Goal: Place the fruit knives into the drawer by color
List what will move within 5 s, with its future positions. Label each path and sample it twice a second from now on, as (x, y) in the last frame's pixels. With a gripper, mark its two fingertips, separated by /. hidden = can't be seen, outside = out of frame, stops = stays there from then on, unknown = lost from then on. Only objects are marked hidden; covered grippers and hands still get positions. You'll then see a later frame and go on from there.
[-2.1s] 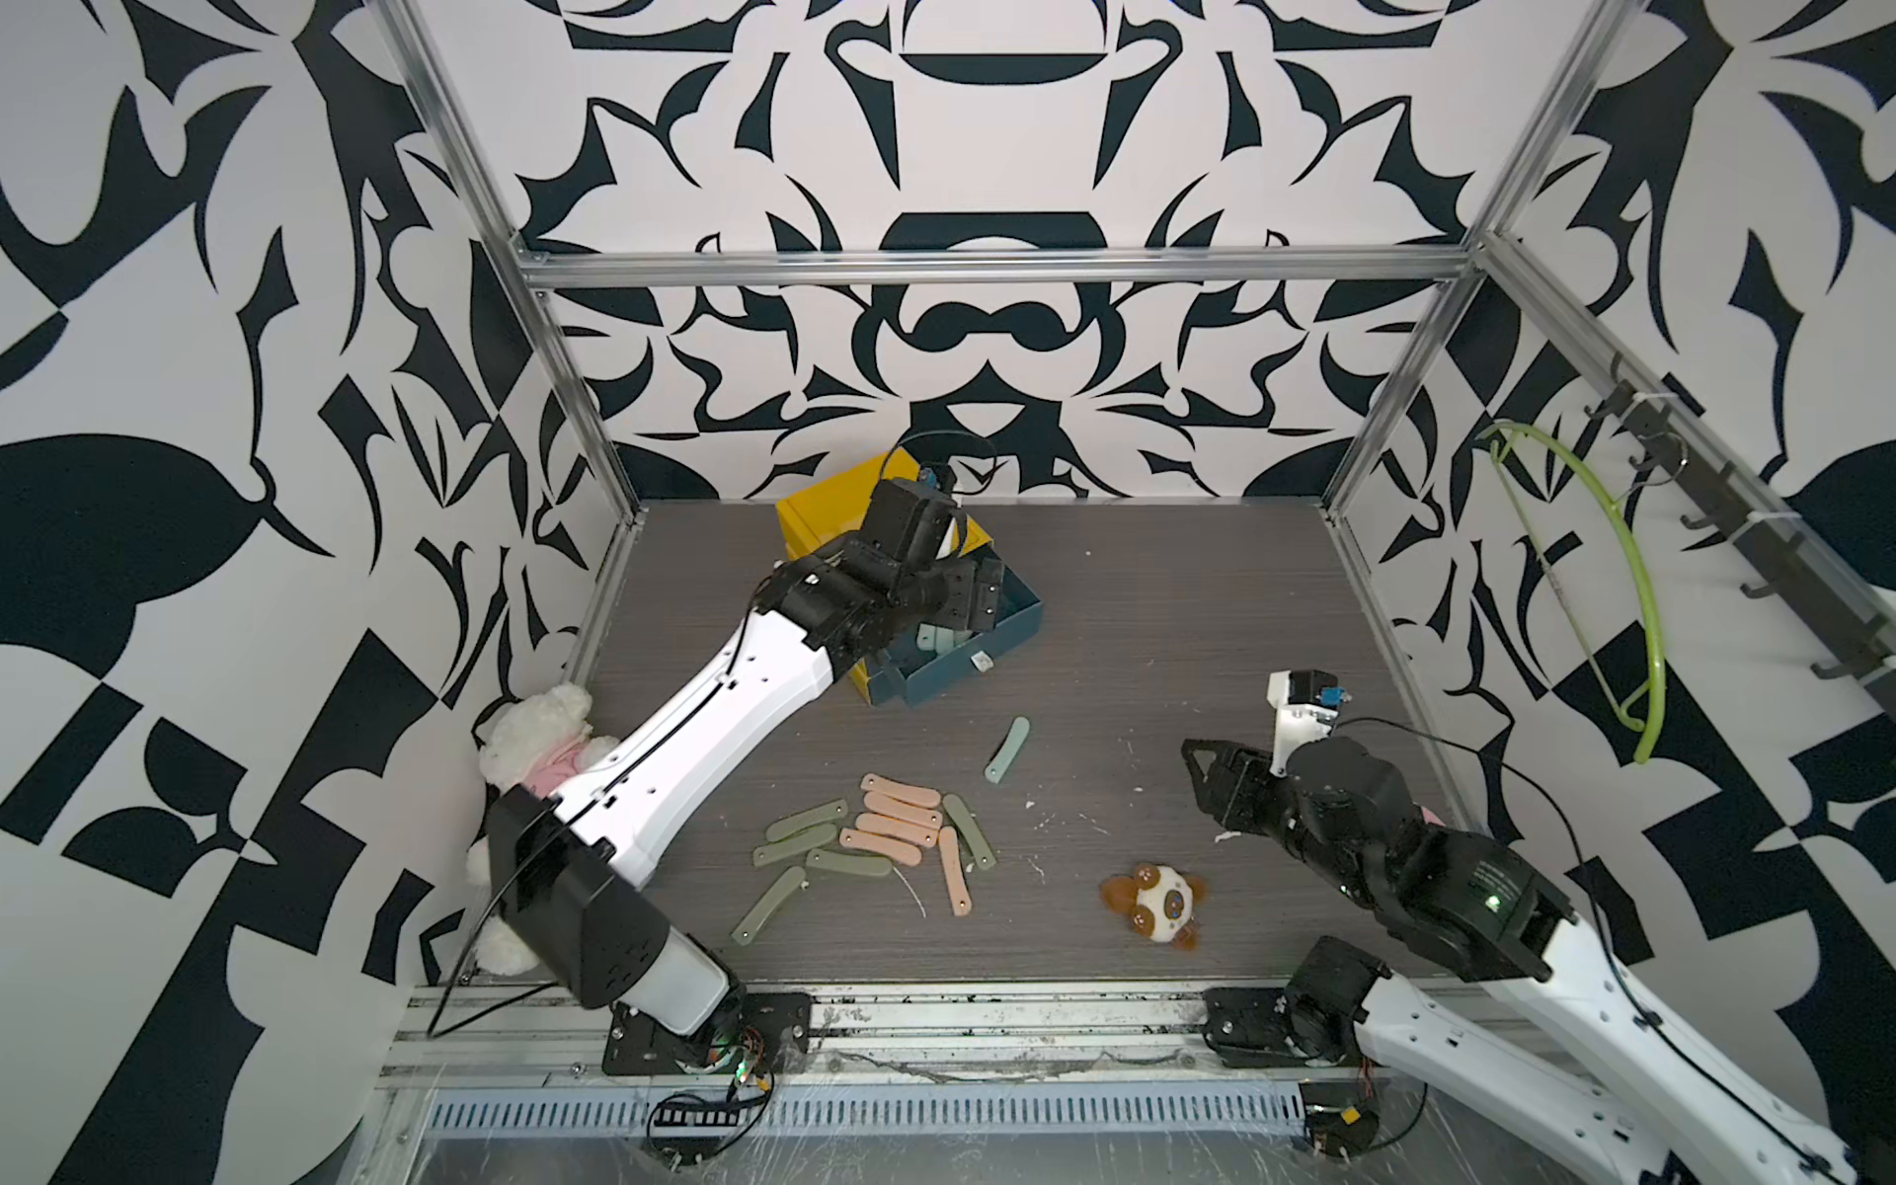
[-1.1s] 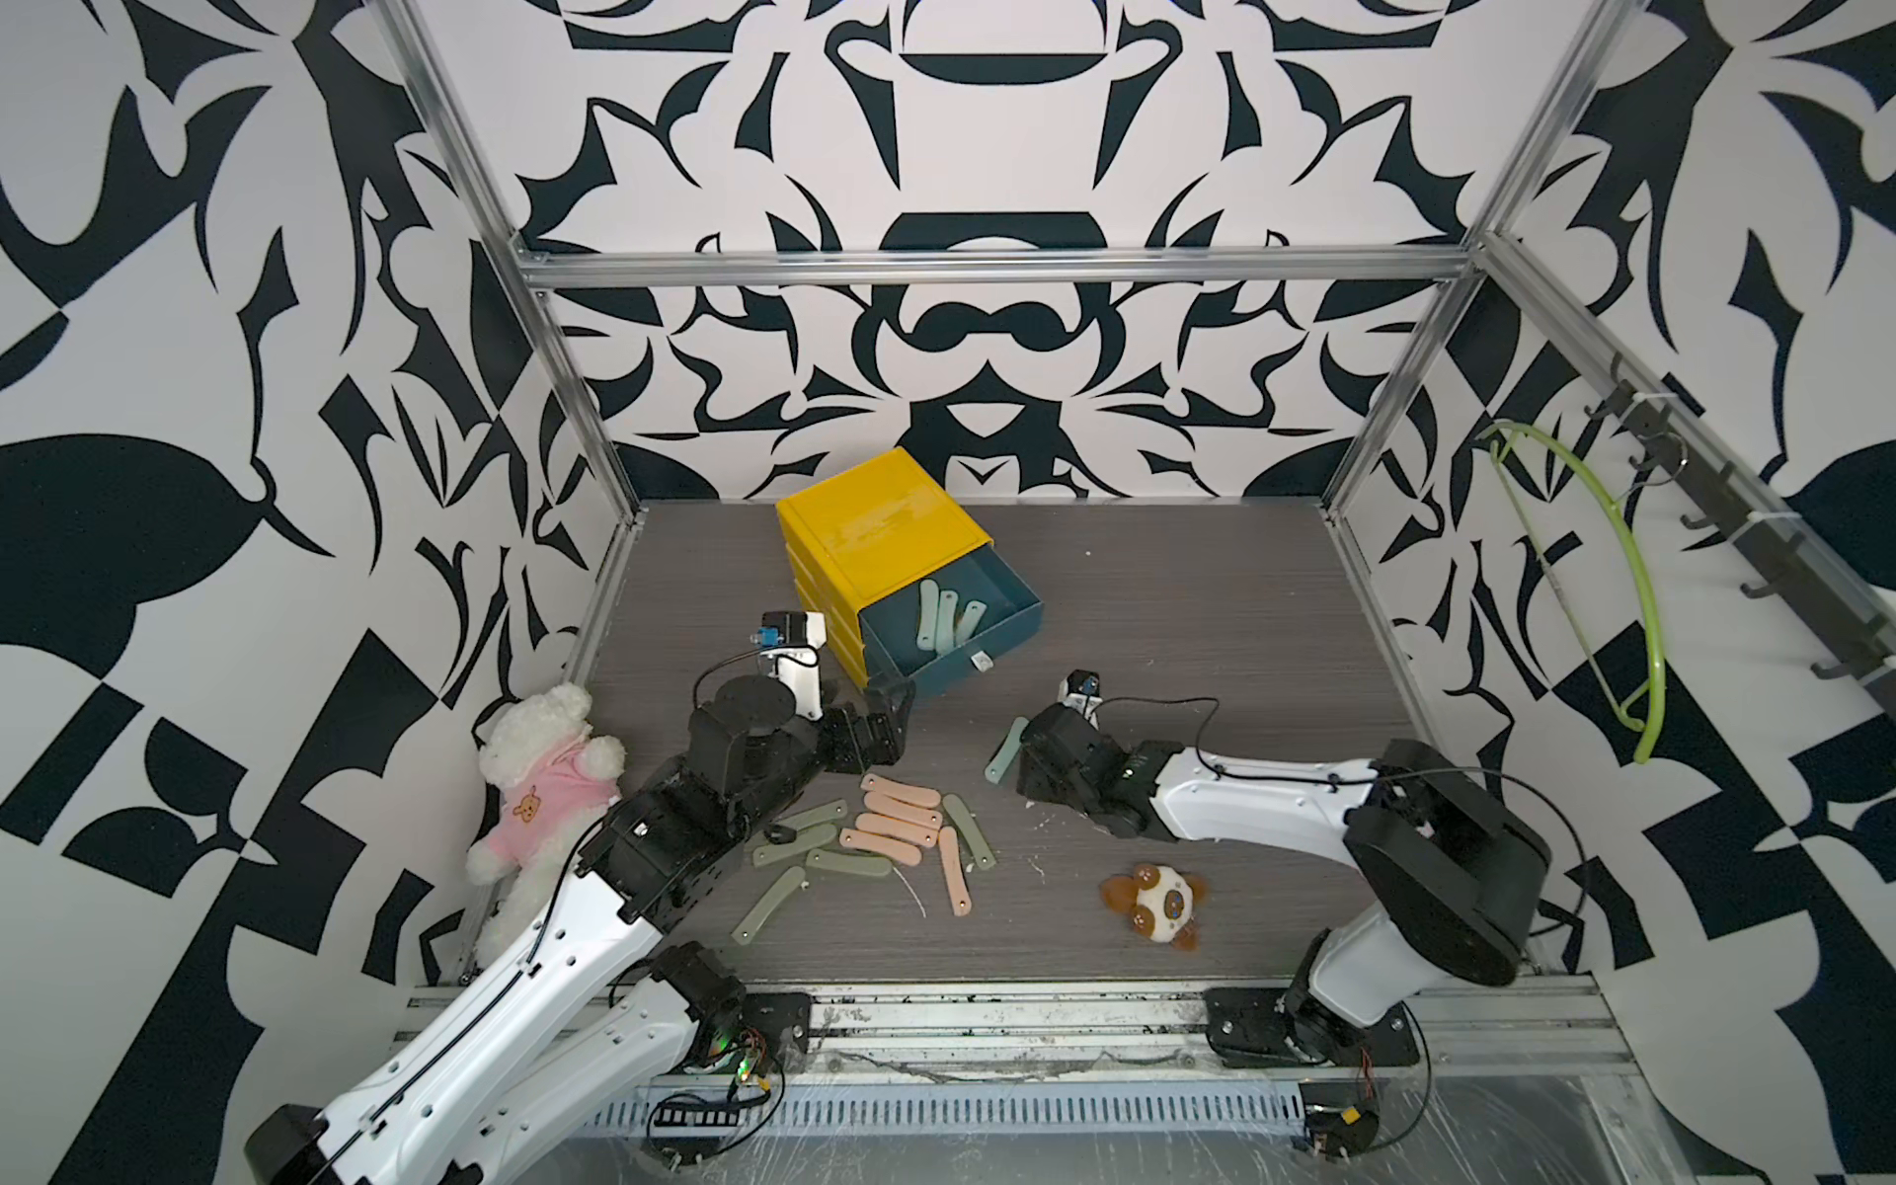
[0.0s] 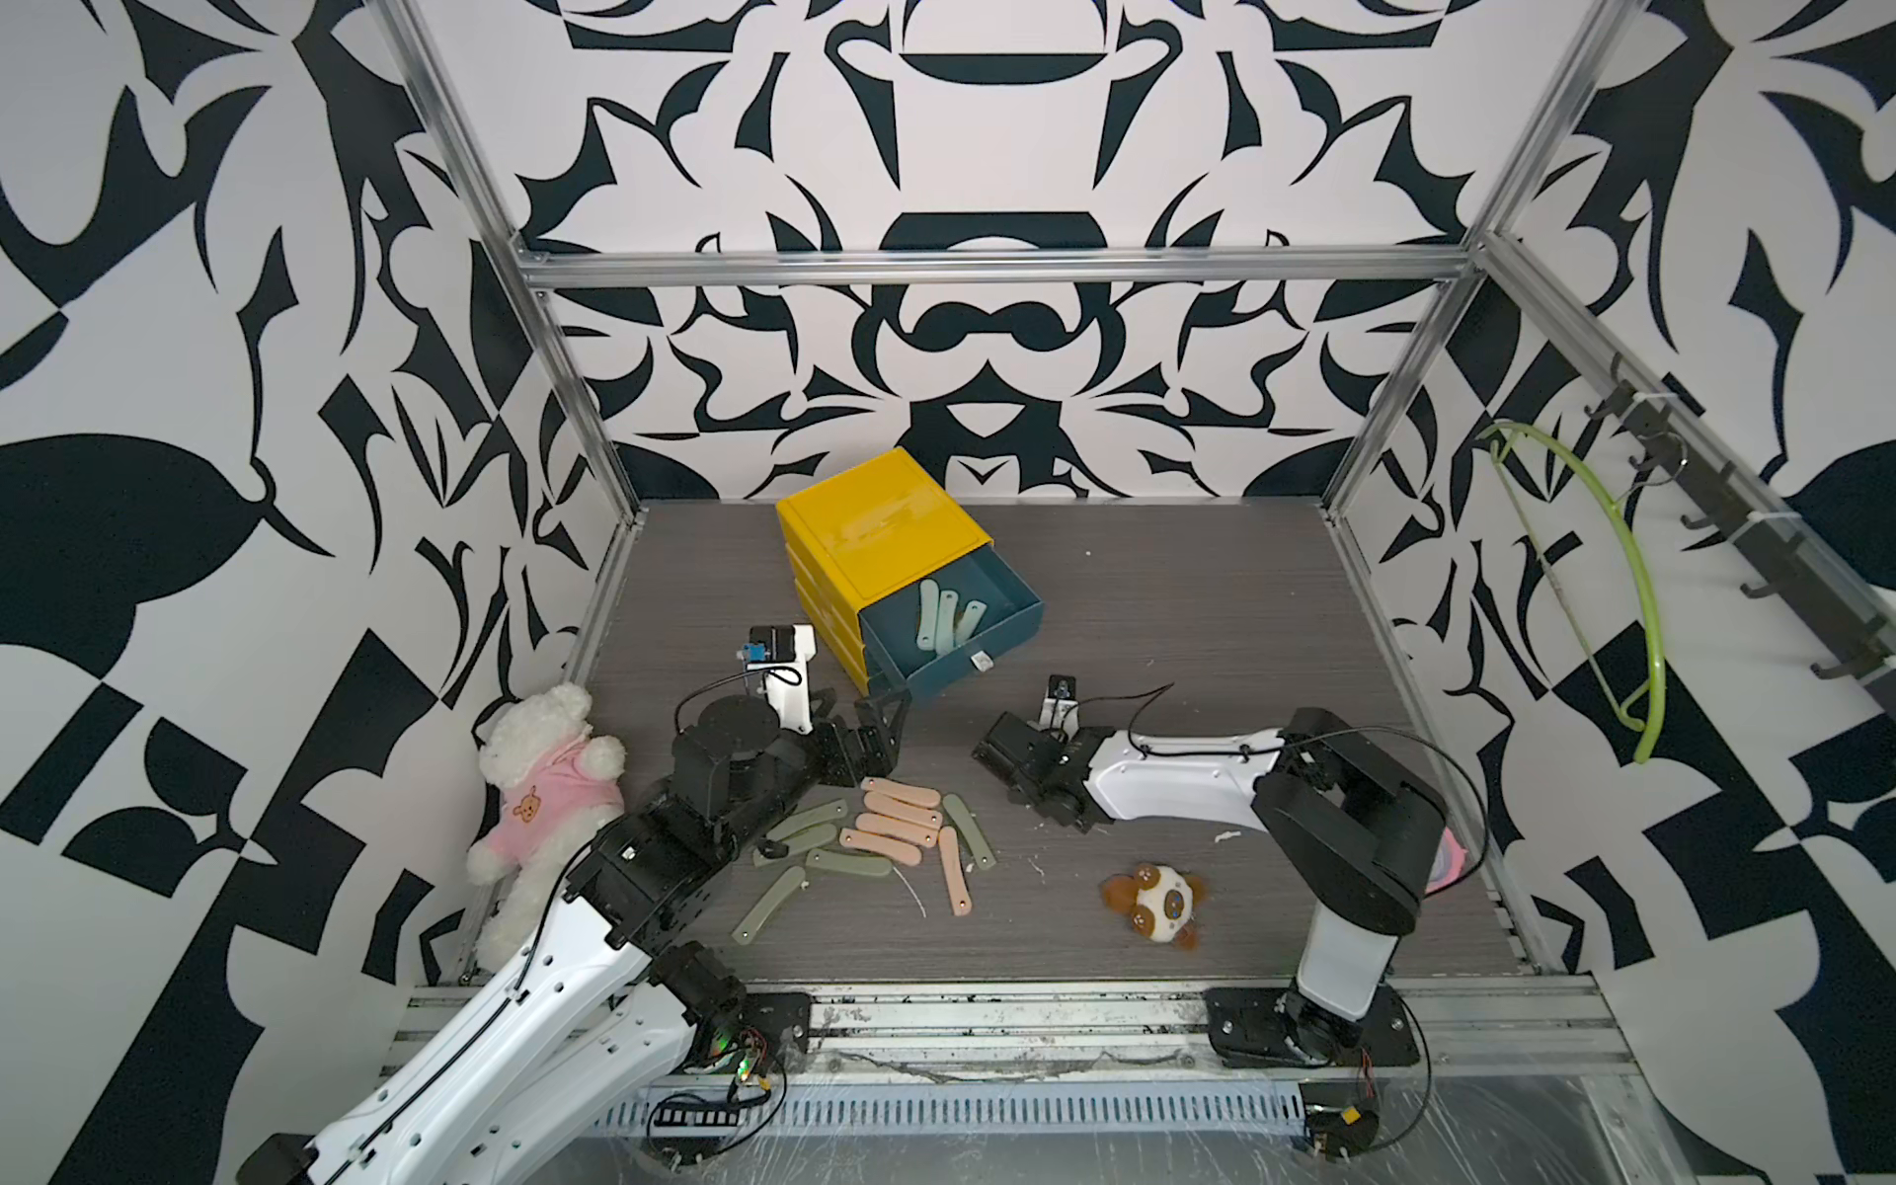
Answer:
pale mint fruit knife: hidden (1055, 758) (1055, 760) (1069, 750) (1095, 729) hidden (969, 610) (968, 611) (966, 613) (966, 613) (955, 602)
robot's left gripper: (836, 693)/(908, 695) (839, 702)/(911, 703) (840, 705)/(912, 703) (845, 717)/(916, 714) (840, 741)/(911, 736) (829, 747)/(901, 740) (826, 750)/(898, 741) (821, 722)/(895, 712) (804, 619)/(887, 604) (797, 581)/(875, 564) (792, 581)/(870, 563)
robot's right gripper: (1028, 762)/(1058, 768) (1029, 739)/(1068, 743) (1029, 728)/(1051, 729) (1061, 741)/(1075, 743) (1089, 696)/(1102, 699) (994, 582)/(1008, 581) (956, 555)/(972, 555) (951, 539)/(983, 539) (993, 635)/(1028, 638) (997, 670)/(1031, 678) (955, 645)/(989, 654)

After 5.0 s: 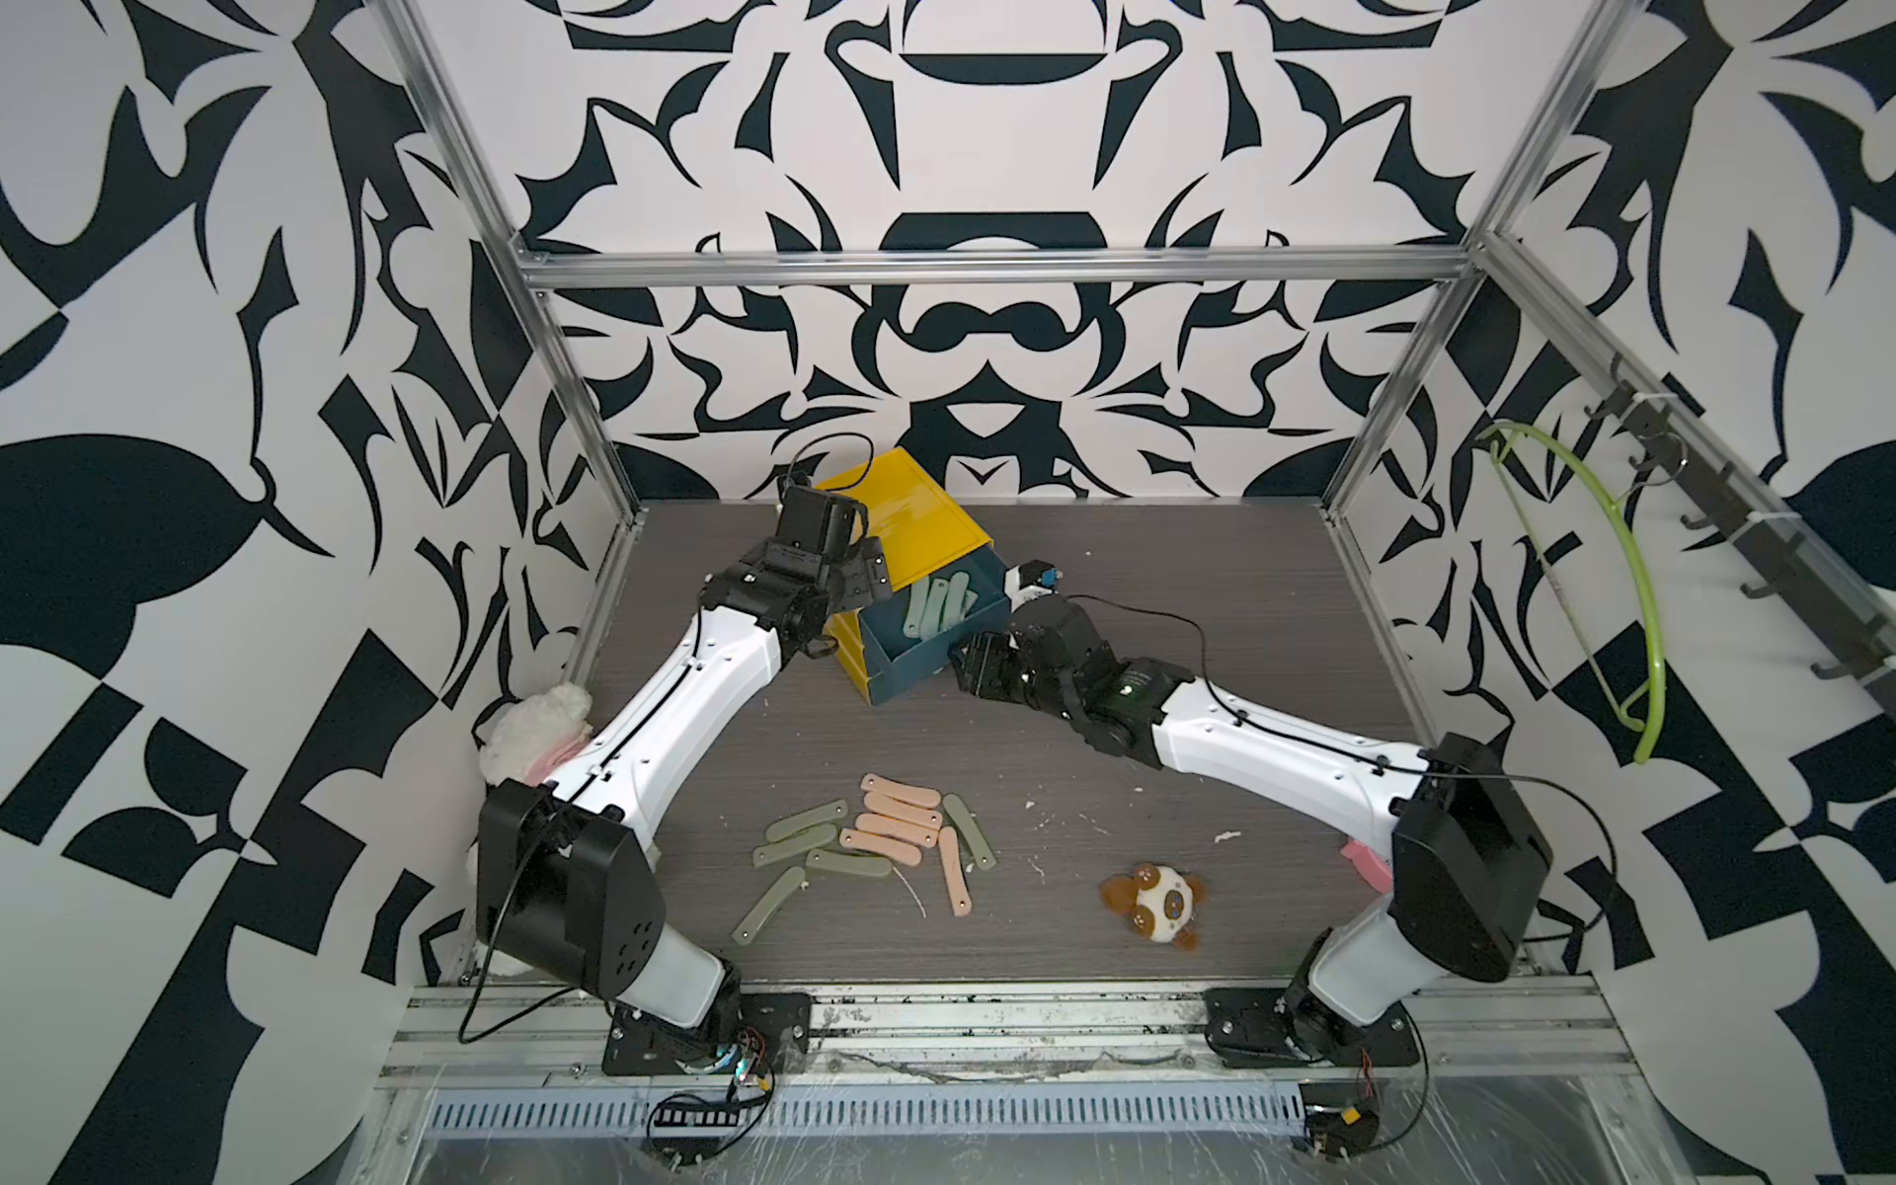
teal drawer: (918, 625) (918, 625) (918, 625) (918, 625) (918, 625) (921, 627) (936, 640) (948, 655) stops
robot's left gripper: (792, 581)/(870, 563) (798, 582)/(875, 564) (800, 583)/(876, 564) (803, 583)/(879, 565) (806, 585)/(882, 566) (806, 585)/(883, 566) (809, 585)/(884, 565) (813, 583)/(888, 563) (813, 583)/(888, 563) (808, 605)/(886, 585) (789, 718)/(865, 702)
robot's right gripper: (951, 642)/(986, 650) (926, 603)/(958, 616) (923, 603)/(955, 616) (938, 625)/(961, 642) (929, 620)/(944, 636) (935, 622)/(935, 622) (959, 662)/(959, 662) (968, 679)/(979, 689) (970, 693)/(991, 705) (971, 759)/(1000, 759) (935, 871)/(965, 858)

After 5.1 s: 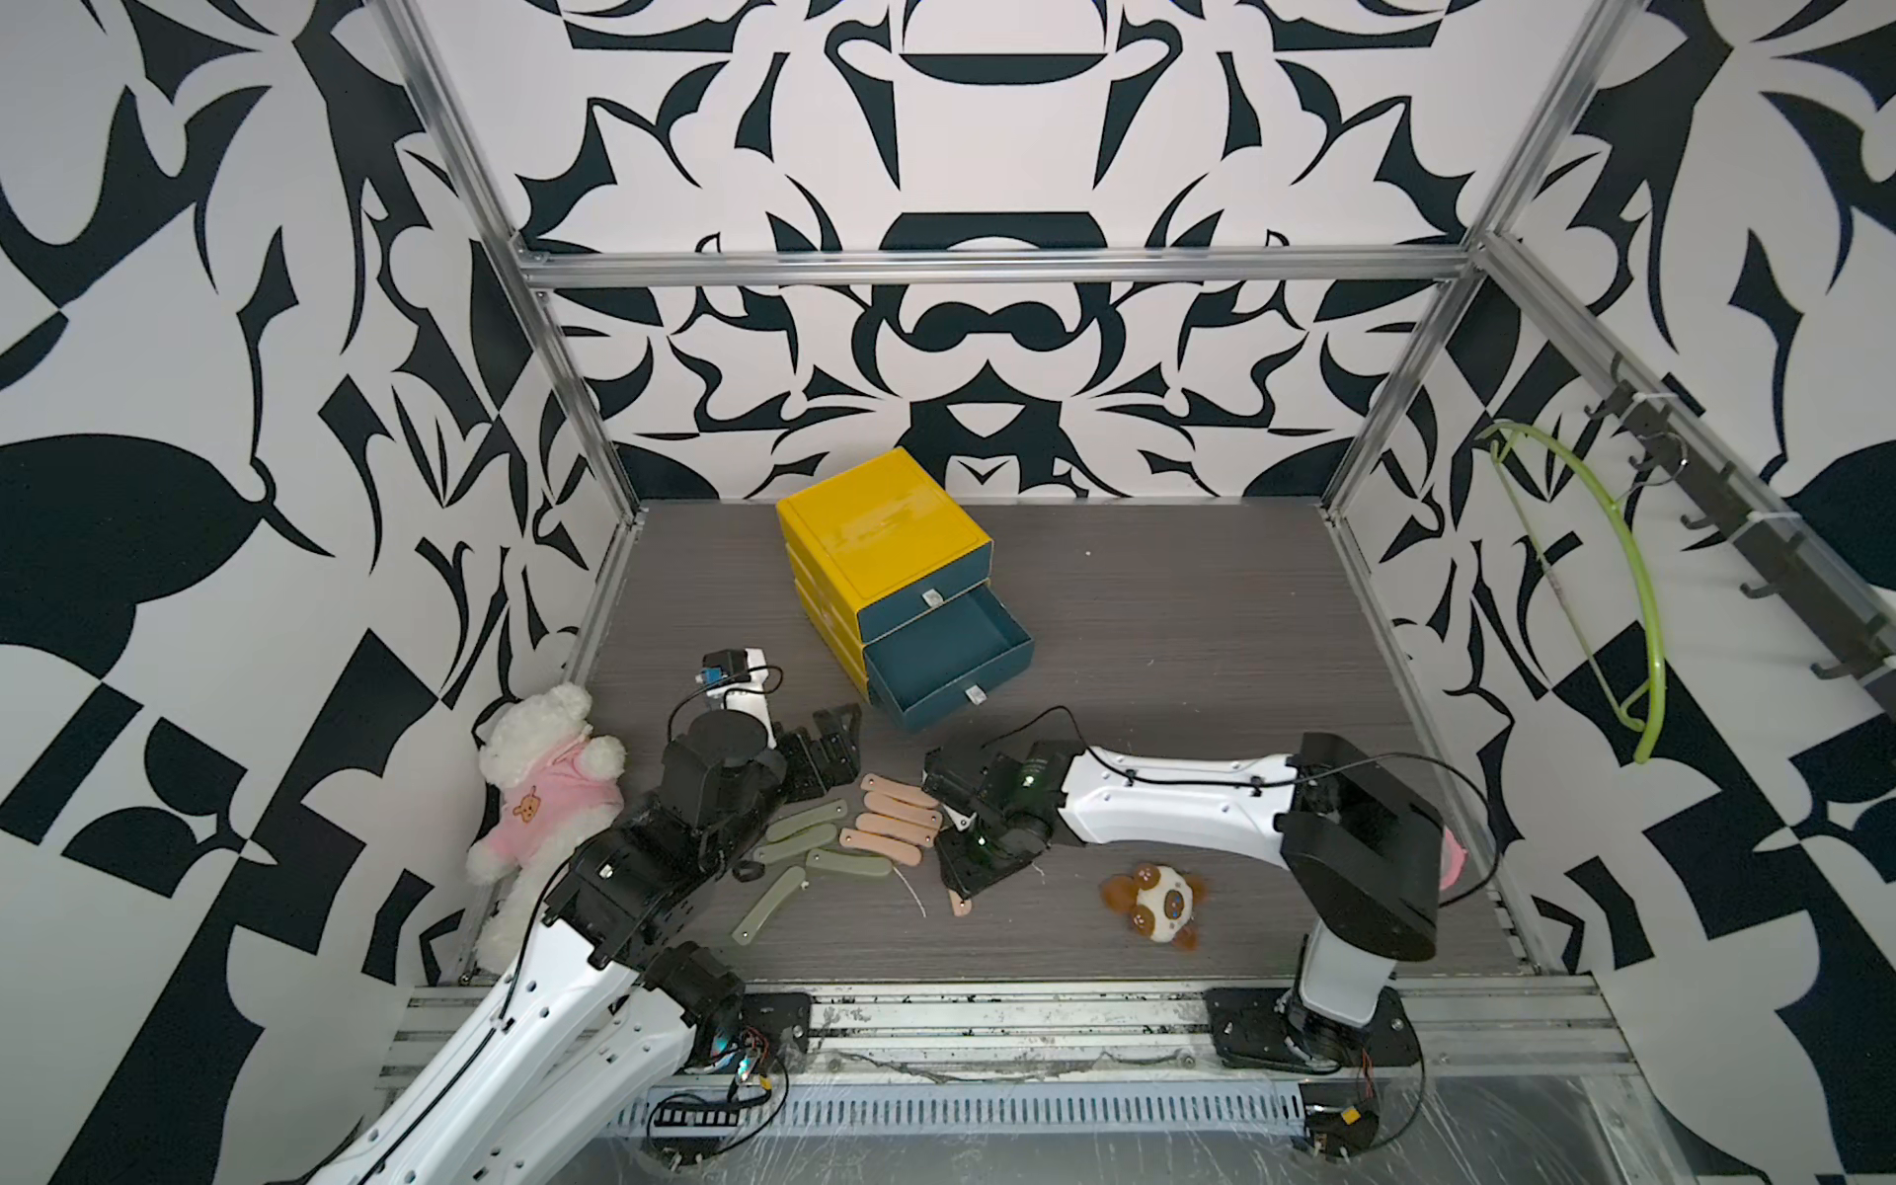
pink fruit knife: (954, 871) (957, 871) (961, 869) (962, 837) (948, 729) (950, 698) (952, 667) (954, 643) stops
robot's left gripper: (783, 727)/(858, 710) (776, 742)/(850, 724) (772, 741)/(846, 722) (771, 744)/(846, 724) (774, 755)/(848, 734) (778, 758)/(851, 735) (779, 759)/(851, 735) (780, 760)/(852, 737) (809, 761)/(884, 747) (845, 809)/(917, 808) (853, 831)/(922, 829)
robot's right gripper: (932, 876)/(960, 864) (929, 865)/(954, 852) (926, 854)/(940, 845) (927, 829)/(940, 822) (951, 675)/(963, 672) (968, 591)/(979, 597) (962, 591)/(978, 602) (954, 578)/(975, 592) (992, 599)/(1016, 607) (1037, 681)/(1064, 685) (1056, 690)/(1083, 695)

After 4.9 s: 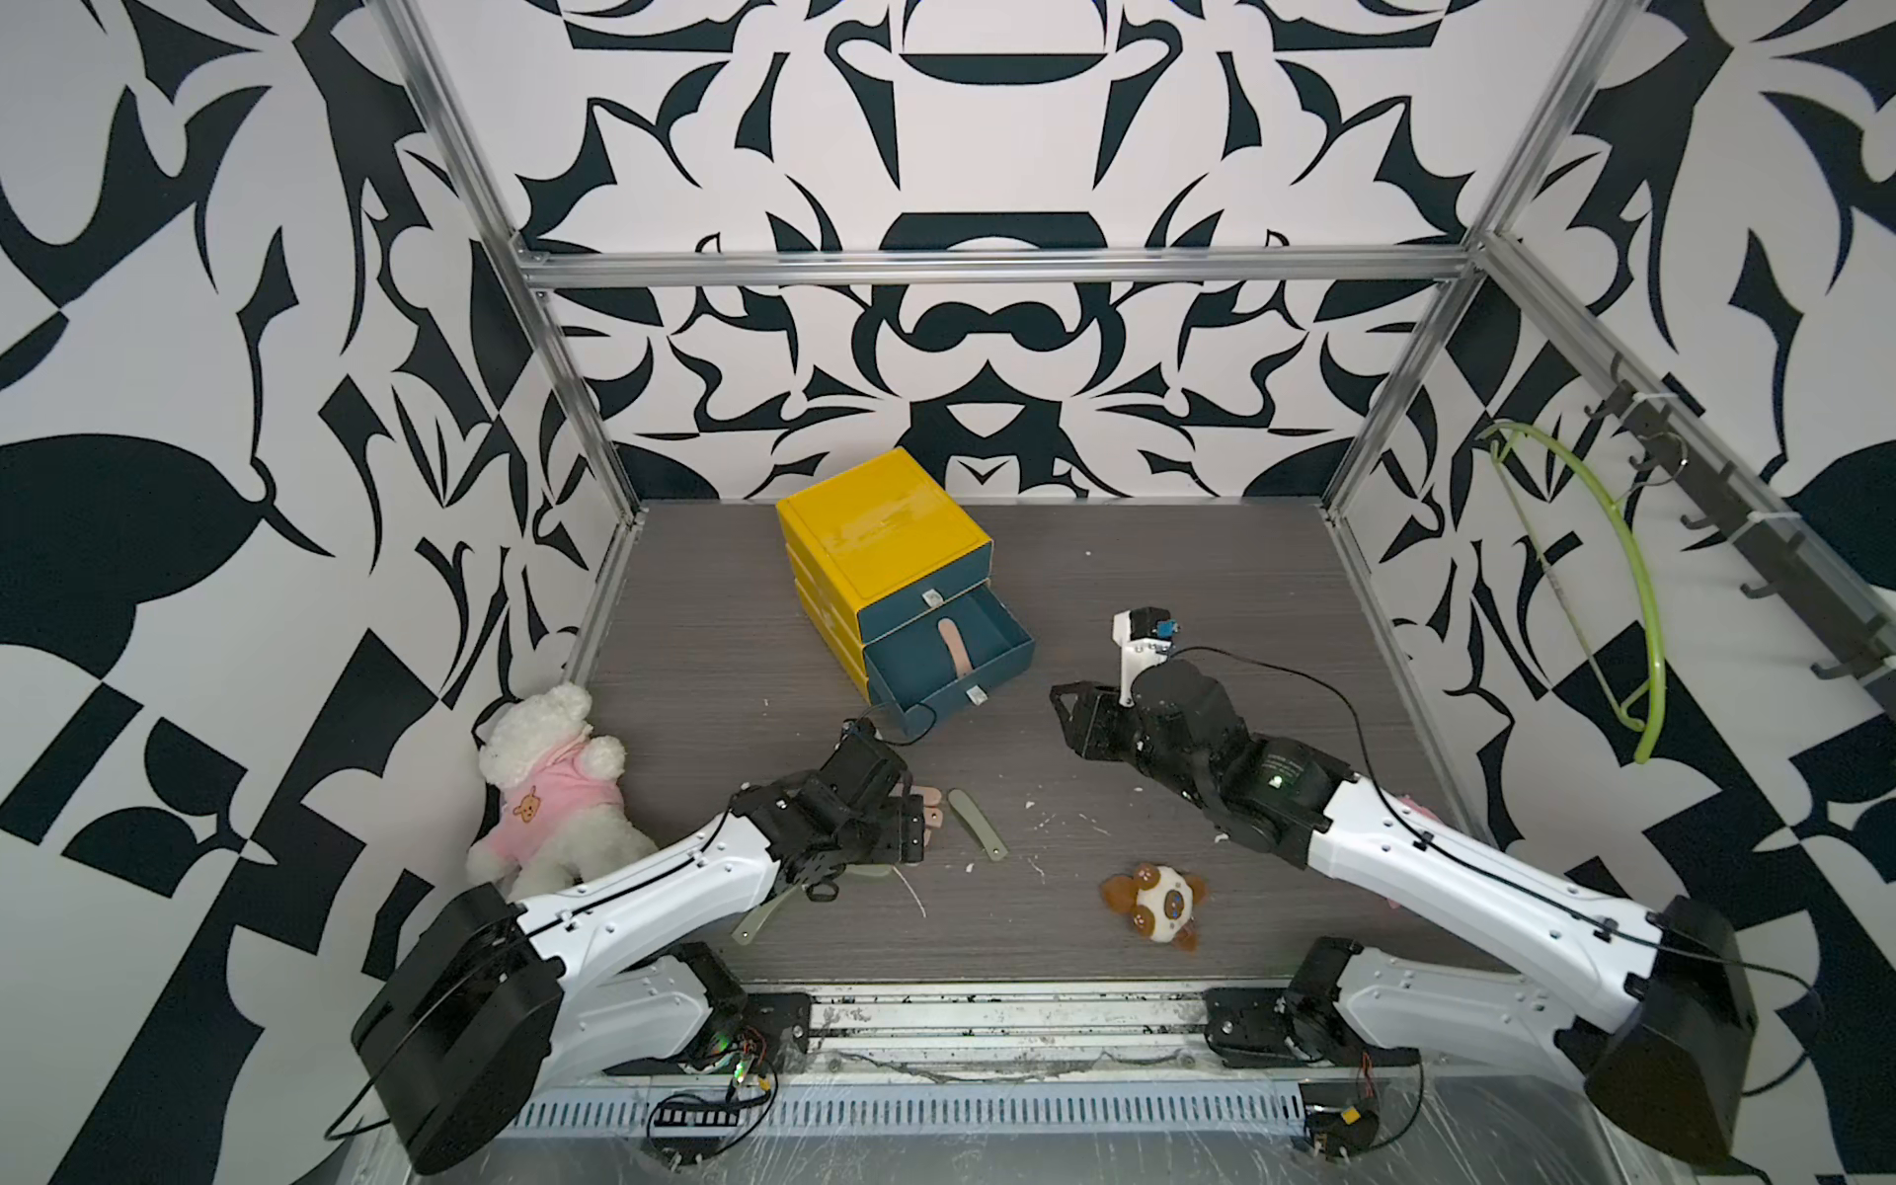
pink fruit knife: hidden hidden (886, 875) (886, 877) (886, 877) (888, 877) (902, 880) (921, 895) (918, 895) hidden hidden
robot's left gripper: (854, 828)/(923, 826) (854, 823)/(925, 821) (913, 863)/(967, 869) (919, 861)/(980, 867) (860, 847)/(919, 840) (857, 865)/(909, 860) (886, 860)/(924, 860) (907, 877)/(937, 883) (908, 896)/(947, 907) (914, 901)/(932, 906) (928, 856)/(947, 861)
robot's right gripper: (1053, 689)/(1080, 694) (1069, 690)/(1095, 695) (1081, 690)/(1108, 695) (1085, 695)/(1112, 700) (1089, 698)/(1116, 704) (1098, 698)/(1125, 703) (1108, 699)/(1135, 705) (1123, 698)/(1151, 704) stops

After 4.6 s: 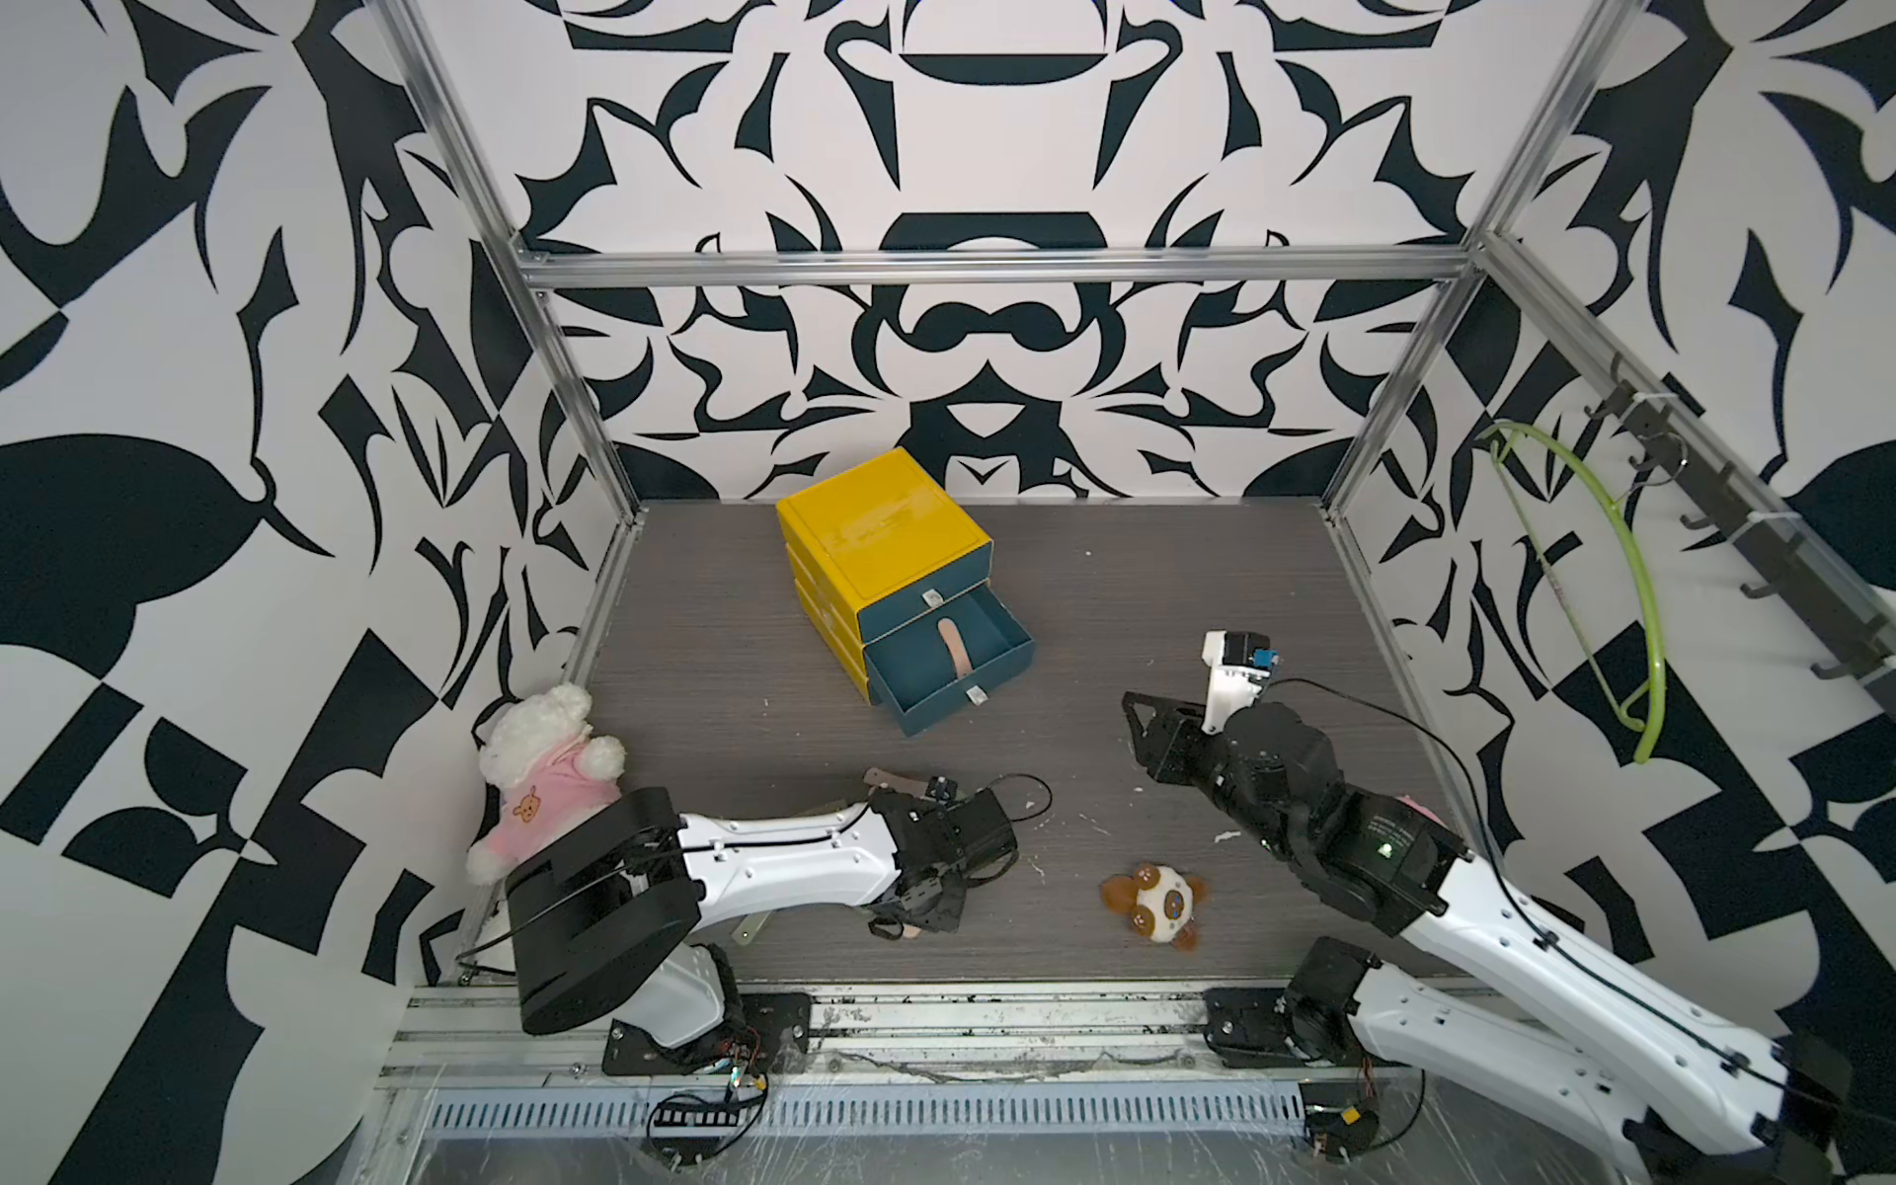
pink fruit knife: hidden (901, 824) (901, 824) (901, 824) (901, 824) (901, 824) (901, 824) (901, 828) (913, 898) hidden hidden
robot's left gripper: (913, 901)/(931, 906) (933, 821)/(953, 825) (941, 654)/(960, 658) (948, 644)/(970, 652) (937, 629)/(994, 643) (886, 752)/(938, 758) (878, 765)/(912, 761) (895, 783)/(919, 781) (901, 862)/(934, 863) (891, 875)/(951, 884) (868, 906)/(929, 917)

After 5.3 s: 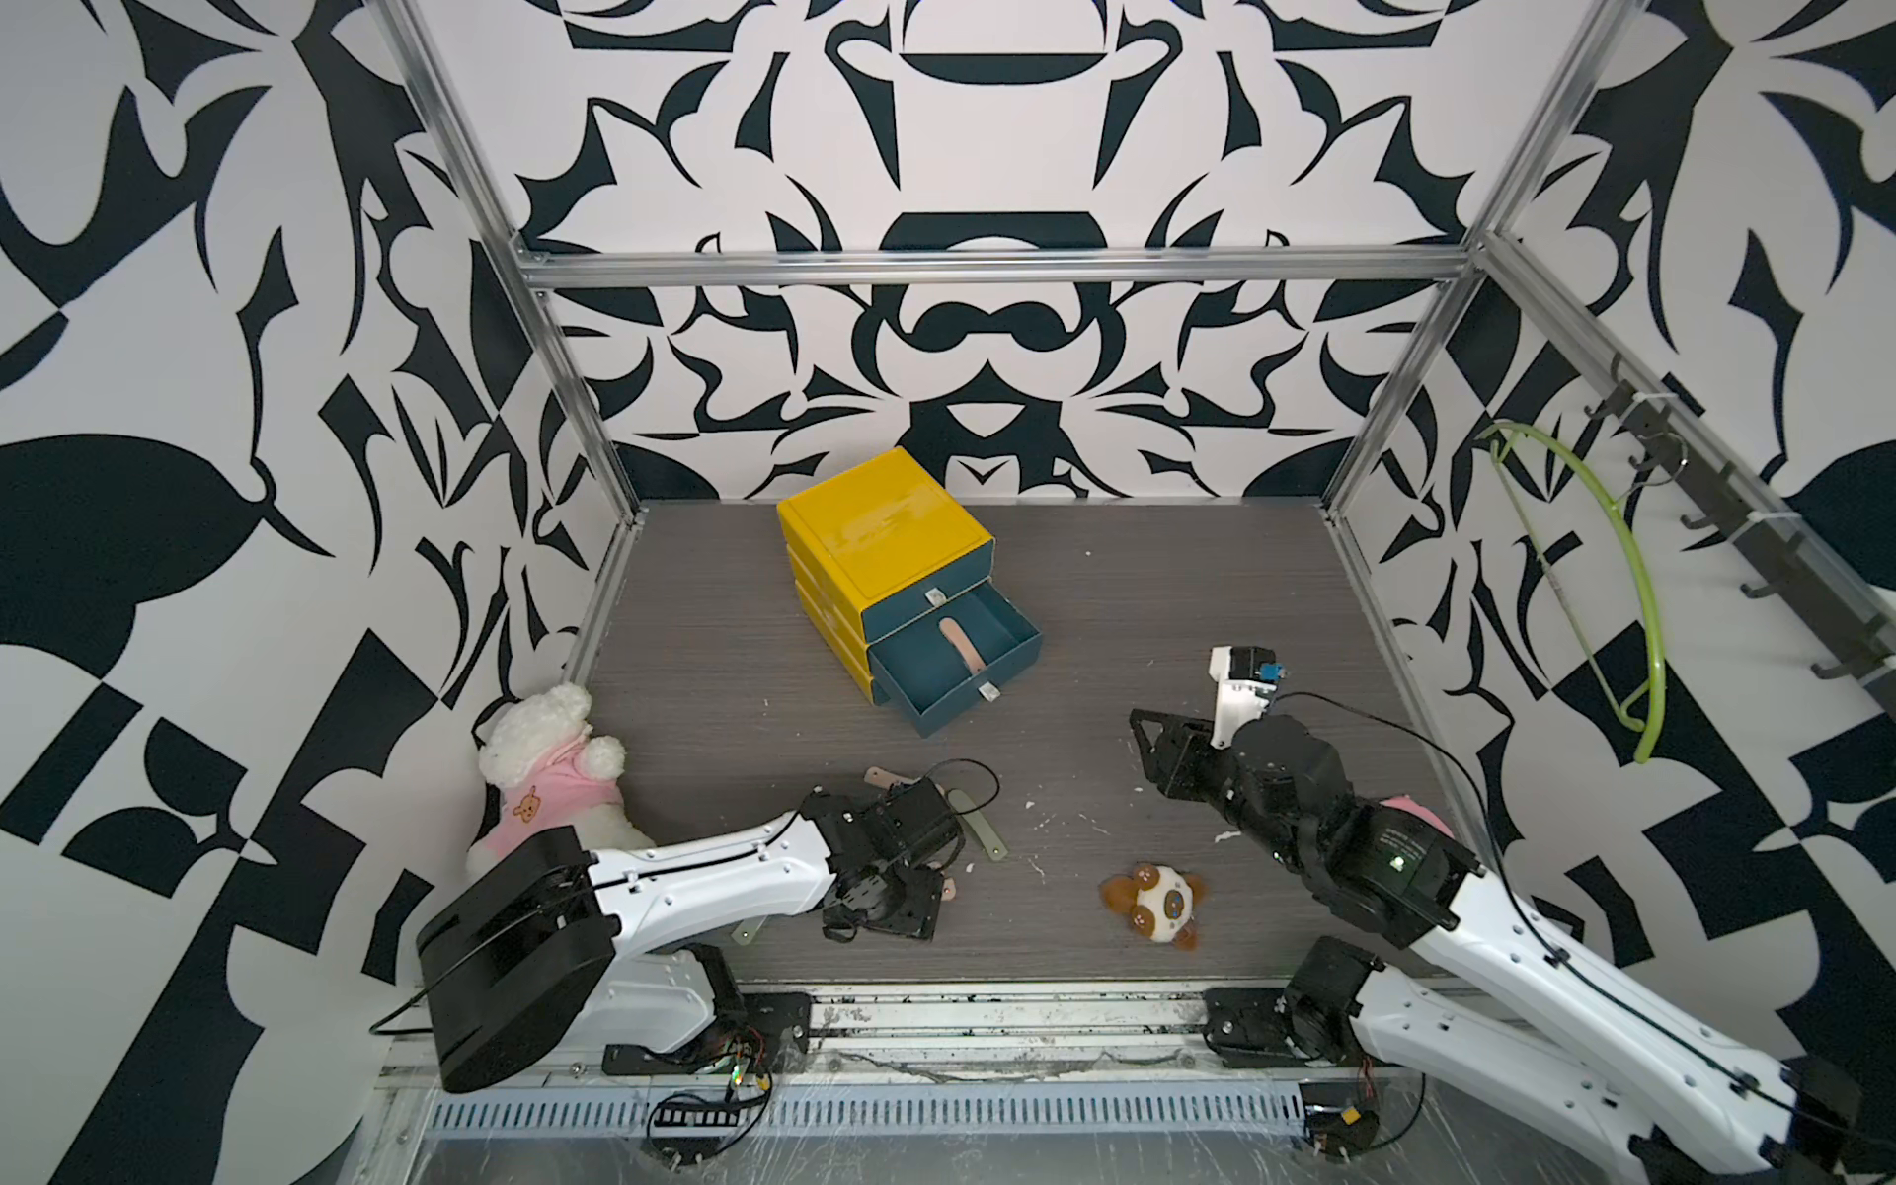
pink fruit knife: (921, 898) (933, 898) hidden hidden hidden hidden (957, 667) stops
robot's left gripper: (869, 910)/(930, 921) (902, 916)/(934, 924) (917, 919)/(936, 925) (978, 814)/(997, 820) (969, 659)/(987, 663) (946, 645)/(989, 657) (922, 613)/(1003, 626) (807, 684)/(895, 690) (746, 708)/(836, 709) stops
robot's right gripper: (1134, 714)/(1164, 721) (1144, 712)/(1174, 719) (1144, 715)/(1174, 723) (1150, 715)/(1181, 723) (1151, 718)/(1181, 726) (1146, 724)/(1179, 731) (1079, 755)/(1112, 758) (928, 819)/(957, 803) (835, 875)/(850, 862) (873, 911)/(888, 899) (885, 897)/(910, 873)

